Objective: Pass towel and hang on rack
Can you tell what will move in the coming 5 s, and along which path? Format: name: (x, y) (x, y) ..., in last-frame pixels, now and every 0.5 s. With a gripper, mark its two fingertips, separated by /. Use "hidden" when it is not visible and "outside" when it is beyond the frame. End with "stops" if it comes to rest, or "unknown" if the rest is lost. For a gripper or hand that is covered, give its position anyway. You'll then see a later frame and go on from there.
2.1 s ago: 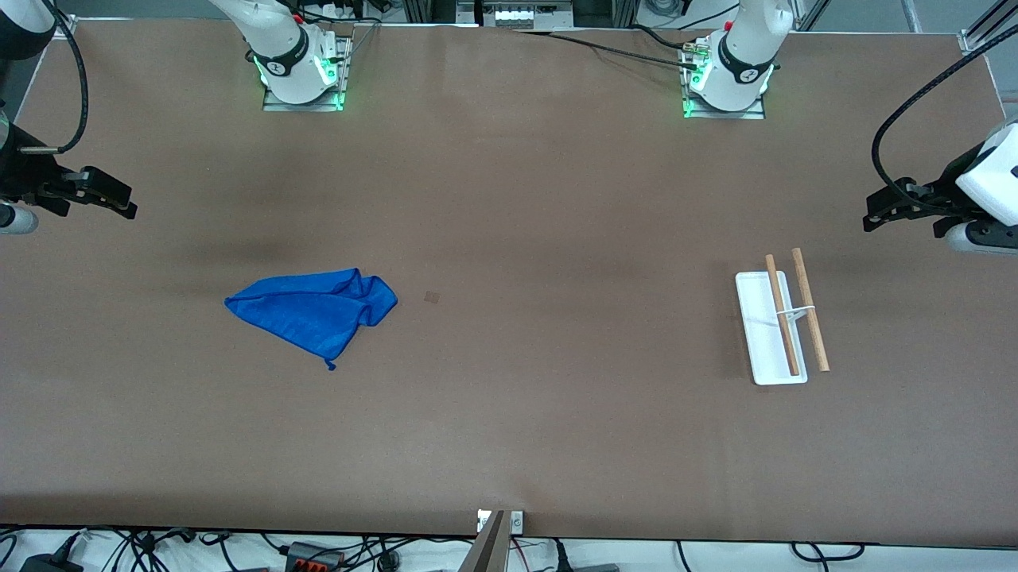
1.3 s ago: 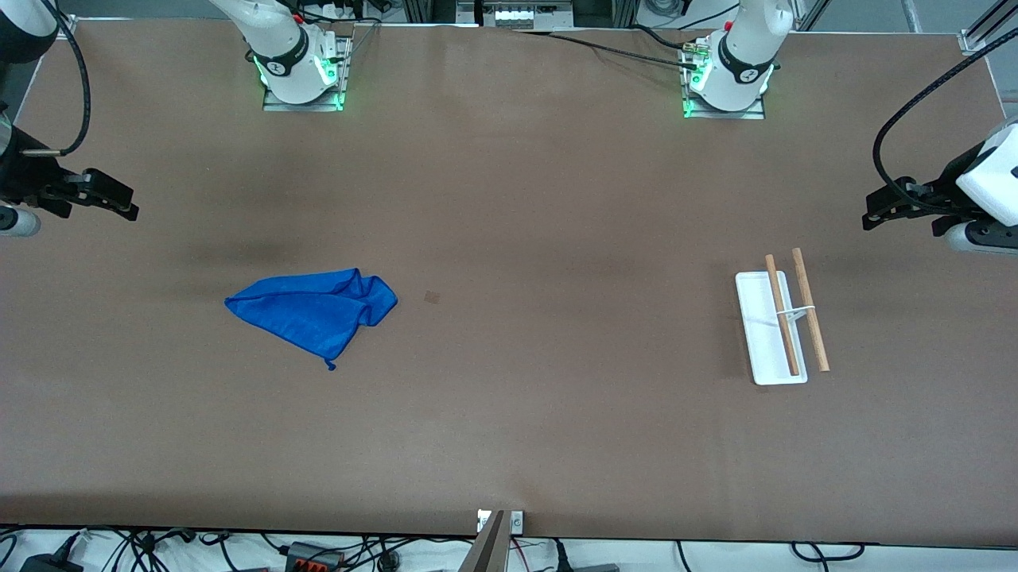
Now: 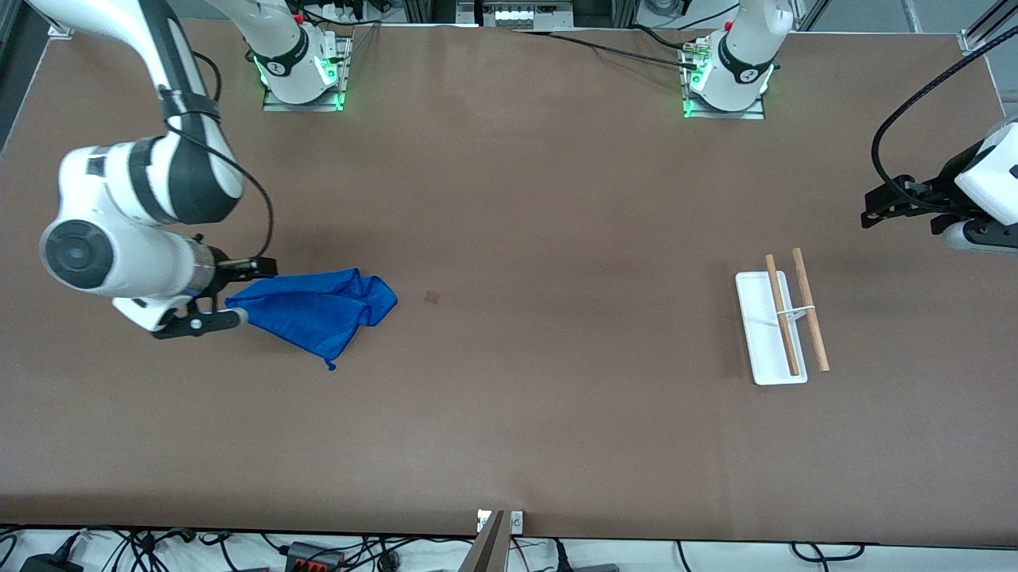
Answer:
blue towel: (315, 310) (315, 310) (316, 310) (318, 311) (319, 311) (319, 311) (344, 309) (439, 259) (527, 228) (571, 217) (587, 204)
robot's left gripper: (866, 222)/(930, 228) (870, 220)/(934, 226) (870, 220)/(934, 226) (870, 219)/(935, 226) (870, 219)/(934, 226) (870, 219)/(935, 226) (870, 219)/(934, 226) (866, 217)/(928, 223) (815, 239)/(869, 248) (745, 234)/(781, 267) (693, 242)/(702, 289)
robot's right gripper: (216, 280)/(266, 272) (268, 282)/(313, 283) (307, 282)/(343, 300) (318, 271)/(348, 291) (325, 272)/(341, 282) (333, 280)/(333, 280) (337, 270)/(338, 270) (415, 211)/(416, 211) (536, 146)/(537, 146) (578, 138)/(579, 137) (601, 121)/(602, 120)

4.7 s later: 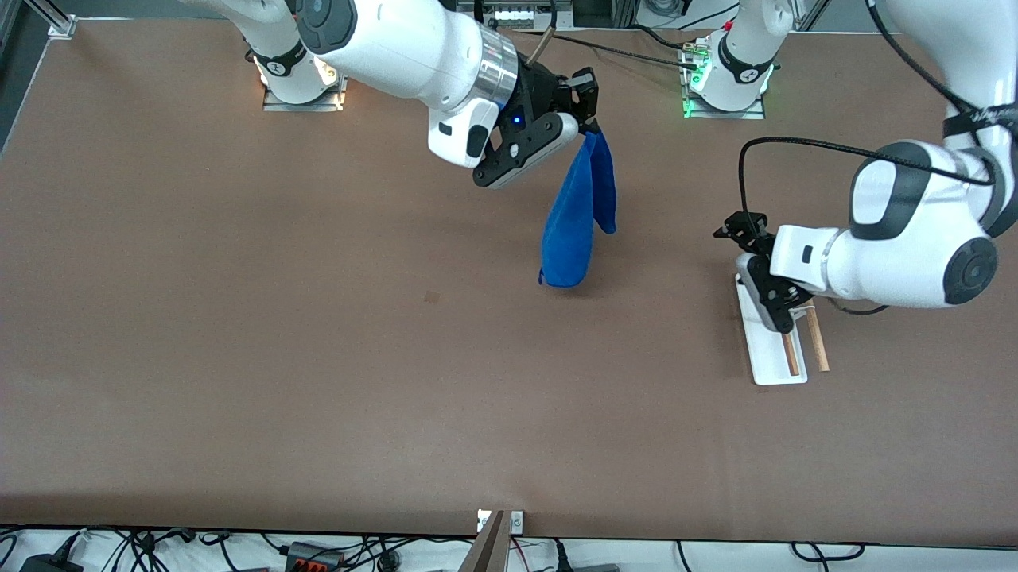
blue towel: (579, 213) (595, 196) (591, 202) (588, 208) (585, 212) (584, 213) (613, 251) (667, 266) (745, 272) (769, 287) (782, 300)
robot's left gripper: (717, 234)/(738, 278) (669, 239)/(672, 286) (653, 214)/(651, 263) (629, 178)/(624, 228) (594, 178)/(591, 220) (591, 203)/(590, 213) (620, 226)/(620, 227) (694, 235)/(694, 236) (775, 238)/(776, 239) (814, 257)/(815, 257) (855, 285)/(855, 286)
robot's right gripper: (593, 129)/(594, 128) (601, 122)/(602, 121) (601, 122)/(602, 122) (599, 126)/(600, 126) (599, 127)/(600, 126) (599, 127)/(600, 126) (582, 141)/(605, 127) (521, 183)/(576, 155) (361, 250)/(422, 241) (244, 303)/(297, 312) (172, 314)/(226, 323)

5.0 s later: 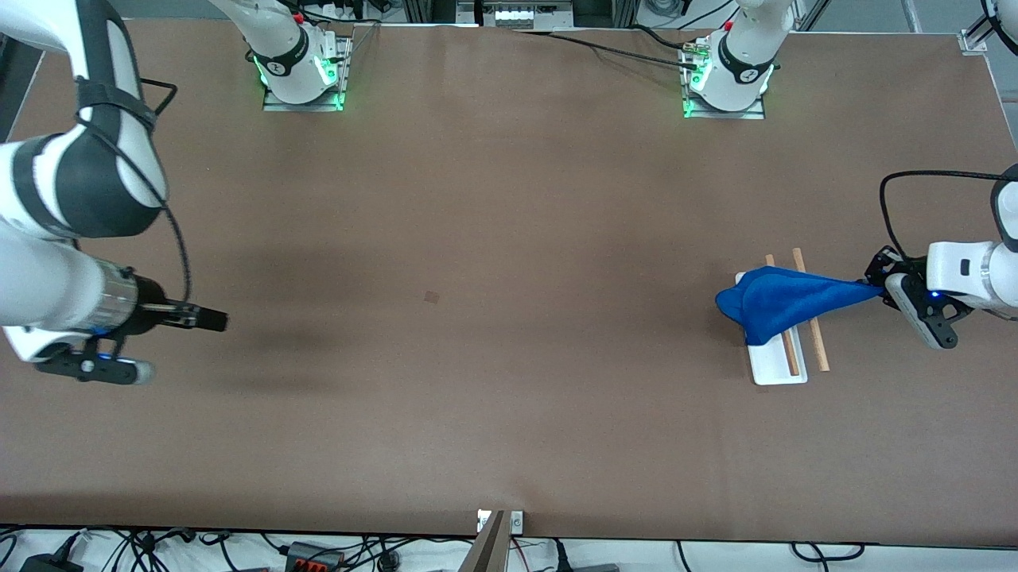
robot's left gripper: (856, 286)/(856, 287) (871, 302)/(872, 303) (862, 311)/(863, 311) (845, 308)/(850, 316) (837, 297)/(858, 329) (869, 288)/(895, 327) (894, 280)/(925, 322) (884, 277)/(921, 322) (869, 269)/(915, 304) (857, 261)/(913, 283) (864, 246)/(922, 256)
robot's right gripper: (166, 314)/(220, 323) (50, 278)/(117, 284) (49, 253)/(115, 256) (70, 211)/(133, 214) (68, 204)/(131, 208) (64, 202)/(128, 206) (63, 204)/(128, 207) (66, 206)/(130, 209) stops

